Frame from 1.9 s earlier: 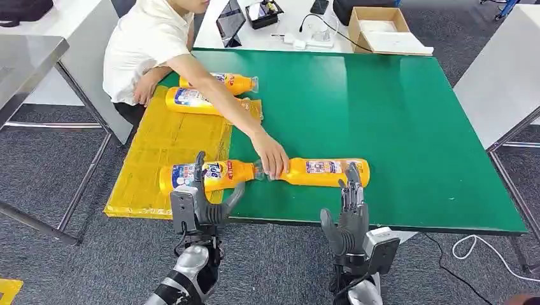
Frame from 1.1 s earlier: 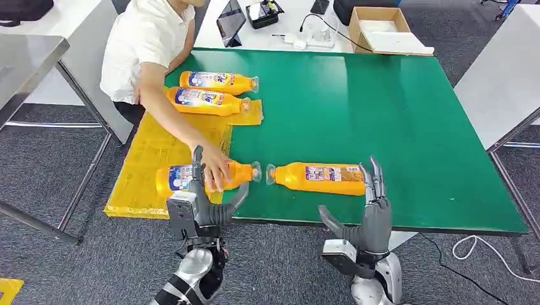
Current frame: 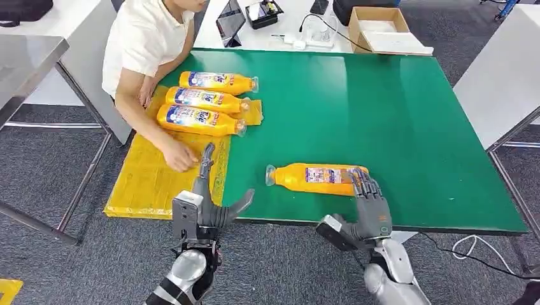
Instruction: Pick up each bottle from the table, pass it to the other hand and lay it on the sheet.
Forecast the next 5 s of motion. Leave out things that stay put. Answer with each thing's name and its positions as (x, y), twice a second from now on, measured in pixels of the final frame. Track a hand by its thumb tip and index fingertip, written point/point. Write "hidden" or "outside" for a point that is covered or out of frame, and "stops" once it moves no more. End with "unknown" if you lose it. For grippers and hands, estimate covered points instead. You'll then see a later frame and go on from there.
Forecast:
orange detergent bottle: (319, 178) (318, 174) (319, 178) (319, 176) (319, 176) (320, 175) (323, 168) (307, 164) (290, 157) (270, 159) (246, 169)
left robot hand: (251, 190)/(212, 144) (256, 192)/(218, 142) (258, 190)/(221, 140) (262, 191)/(225, 140) (262, 193)/(226, 141) (262, 194)/(227, 143) (261, 193)/(226, 144) (252, 194)/(221, 155) (244, 194)/(216, 160) (246, 193)/(217, 161) (254, 194)/(220, 164)
right robot hand: (327, 218)/(350, 171) (325, 204)/(345, 161) (312, 194)/(327, 155) (310, 191)/(324, 157) (318, 191)/(328, 156) (328, 191)/(336, 156) (332, 189)/(342, 158) (315, 191)/(327, 161) (293, 190)/(307, 156) (276, 194)/(290, 157) (258, 207)/(270, 166)
human hand (person's right) on the left: (197, 158)/(193, 166) (200, 157)/(196, 164) (201, 157)/(197, 164) (199, 157)/(195, 164) (191, 156)/(188, 164) (177, 149)/(176, 161) (161, 138)/(161, 151) (153, 134)/(153, 146) (164, 78)/(165, 88) (169, 41)/(173, 49) (165, 41)/(170, 48)

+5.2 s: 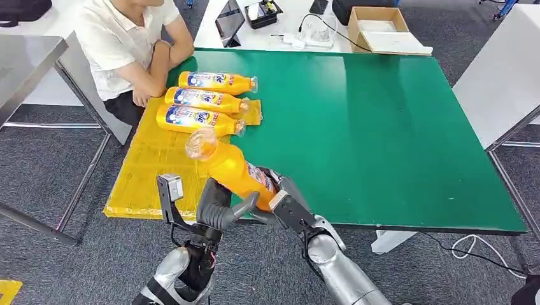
orange detergent bottle: (236, 173) (233, 173) (229, 174) (229, 176) (198, 172) (199, 161) (200, 151) (201, 168) (202, 175) stops
left robot hand: (256, 194)/(221, 166) (251, 188)/(215, 164) (246, 183)/(211, 163) (245, 183)/(210, 164) (213, 172)/(180, 158) (208, 168)/(196, 145) (202, 165)/(213, 133) (207, 183)/(218, 153) (214, 193)/(224, 153) (223, 195)/(228, 149) (228, 192)/(228, 145)
right robot hand: (251, 211)/(262, 169) (244, 211)/(257, 170) (239, 214)/(252, 170) (234, 224)/(248, 163) (232, 231)/(243, 173) (238, 236)/(237, 172) (244, 241)/(231, 171) (245, 240)/(233, 171) (243, 241)/(234, 172) (244, 238)/(236, 171) (248, 239)/(240, 173)

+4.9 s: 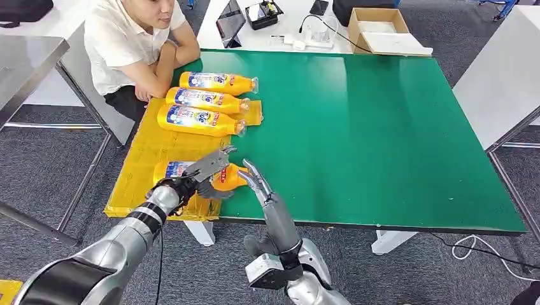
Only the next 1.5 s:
left robot hand: (231, 194)/(234, 147) (215, 183)/(203, 136) (204, 186)/(186, 133) (194, 186)/(168, 134)
right robot hand: (246, 238)/(239, 172) (252, 245)/(245, 179) (263, 244)/(276, 172) (277, 238)/(321, 159)
human hand (person's right) on the left: (169, 43)/(175, 48) (167, 41)/(173, 46) (167, 36)/(174, 40) (166, 29)/(175, 33)

